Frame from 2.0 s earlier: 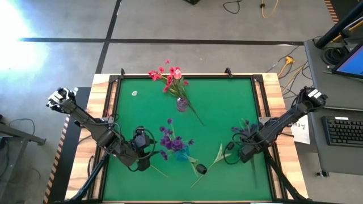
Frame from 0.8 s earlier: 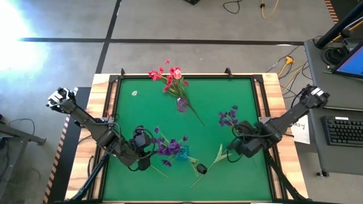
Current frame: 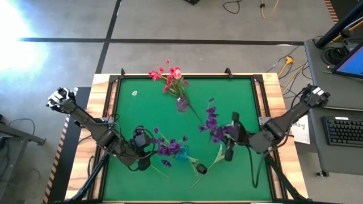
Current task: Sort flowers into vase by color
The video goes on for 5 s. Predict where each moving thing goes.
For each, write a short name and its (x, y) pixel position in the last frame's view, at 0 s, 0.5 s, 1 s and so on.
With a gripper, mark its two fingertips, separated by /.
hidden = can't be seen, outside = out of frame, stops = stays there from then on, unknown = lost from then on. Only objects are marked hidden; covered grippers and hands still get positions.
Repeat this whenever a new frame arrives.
purple flower bunch: (218, 130) (218, 134) (212, 137) (205, 139) (196, 142) (194, 140) (195, 138) (195, 135) (196, 130) (196, 127) (196, 127)
robot's right gripper: (210, 133)/(210, 132) (208, 141)/(208, 140) (199, 140)/(199, 139) (195, 143)/(195, 143) (189, 146)/(189, 145) (188, 144)/(188, 143) (188, 147)/(188, 142) (188, 150)/(188, 140) (190, 152)/(190, 139) (193, 152)/(193, 139) (201, 149)/(202, 137)

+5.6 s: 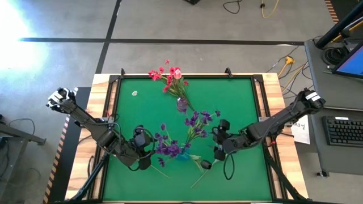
red flower bunch: (181, 95) (181, 95) (181, 95) (181, 95) (181, 95) (181, 95) (182, 94) (185, 93) (188, 91) (193, 92) (200, 96)
robot's left gripper: (158, 141)/(160, 150) (158, 139)/(160, 148) (158, 137)/(160, 146) (158, 137)/(160, 145) (157, 136)/(160, 144) (157, 135)/(160, 144) (157, 135)/(160, 143) stops
robot's right gripper: (207, 145)/(209, 133) (205, 133)/(210, 124) (201, 115)/(205, 108) (202, 110)/(206, 104) (199, 111)/(203, 104) (192, 113)/(196, 107) (194, 115)/(198, 109) (197, 114)/(199, 110) (202, 107)/(202, 107) (212, 101)/(212, 101) (222, 111)/(223, 110)

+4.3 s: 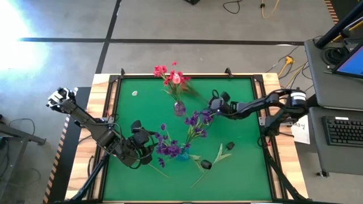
red flower bunch: (190, 90) (197, 94) (204, 99) (203, 99) (203, 99) (202, 97) (204, 93) (214, 74) (222, 61) (233, 70) (229, 101)
robot's left gripper: (157, 134)/(159, 142) (157, 134)/(159, 142) (156, 132)/(160, 140) (157, 132)/(160, 140) (156, 132)/(160, 140) (157, 132)/(160, 140) (157, 133)/(160, 142) (158, 128)/(161, 139) (161, 123)/(163, 135) (171, 131)/(173, 144) (182, 135)/(185, 147)
robot's right gripper: (208, 101)/(208, 101) (219, 106)/(219, 106) (220, 112)/(223, 109) (208, 104)/(213, 98) (206, 107)/(211, 100) (208, 103)/(209, 102) (211, 98)/(211, 98) (221, 82)/(221, 81) (226, 74)/(226, 73) (234, 84)/(234, 83) (225, 110)/(224, 109)

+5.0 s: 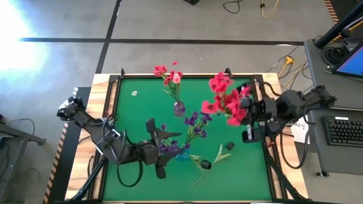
red flower bunch: (229, 101) (209, 116) (207, 123) (207, 123) (204, 120) (200, 117) (210, 122) (212, 120) (213, 116) (215, 104) (223, 68)
robot's left gripper: (182, 135)/(185, 147) (196, 129)/(196, 143) (199, 125)/(199, 139) (203, 125)/(203, 138) (203, 128)/(203, 129) (198, 125)/(198, 125) (195, 123)/(195, 123) (195, 123)/(195, 123) (195, 123)/(195, 123) (194, 118)/(196, 125) (185, 116)/(187, 126)
robot's right gripper: (225, 110)/(224, 109) (209, 124)/(208, 122) (202, 129)/(202, 128) (203, 127)/(203, 126) (200, 123)/(200, 121) (196, 122)/(196, 113) (196, 123)/(196, 113) (196, 122)/(196, 115) (196, 119)/(196, 119) (200, 113)/(200, 113) (206, 78)/(206, 78)

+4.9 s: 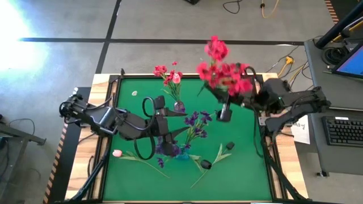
red flower bunch: (221, 71) (228, 53) (217, 52) (212, 54) (211, 61) (205, 67) (200, 70) (193, 72) (191, 73) (189, 76) (186, 77)
robot's left gripper: (187, 116)/(189, 126) (176, 116)/(177, 125) (159, 110)/(161, 118) (154, 109)/(157, 116) (157, 108)/(160, 114) stops
robot's right gripper: (205, 84)/(205, 83) (213, 67)/(213, 67) (209, 65)/(209, 65) (203, 68)/(203, 68) (201, 79)/(201, 79) (193, 83)/(193, 83) (190, 85)/(190, 85) (187, 86)/(187, 86) (186, 87)/(186, 87) (185, 89)/(185, 89) (184, 92)/(184, 89)

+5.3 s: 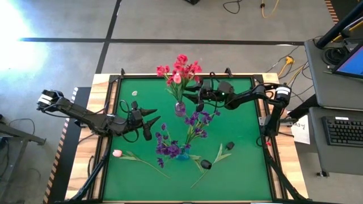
robot's left gripper: (158, 111)/(160, 116) (158, 111)/(160, 116) (158, 111)/(160, 116) (158, 113)/(160, 119) (152, 117)/(155, 123) (147, 141)/(148, 147) (142, 155)/(142, 161) (146, 163)/(147, 169) (163, 173)/(164, 180) (177, 189)/(179, 196) (193, 189)/(195, 196)
robot's right gripper: (184, 94)/(184, 89) (183, 98)/(183, 91) (183, 101)/(184, 92) (188, 103)/(189, 94) (199, 102)/(201, 94) (208, 106)/(211, 99) (214, 113)/(217, 106) (224, 133)/(227, 125) (226, 144)/(228, 135) (232, 153)/(233, 143) (231, 156)/(231, 146)

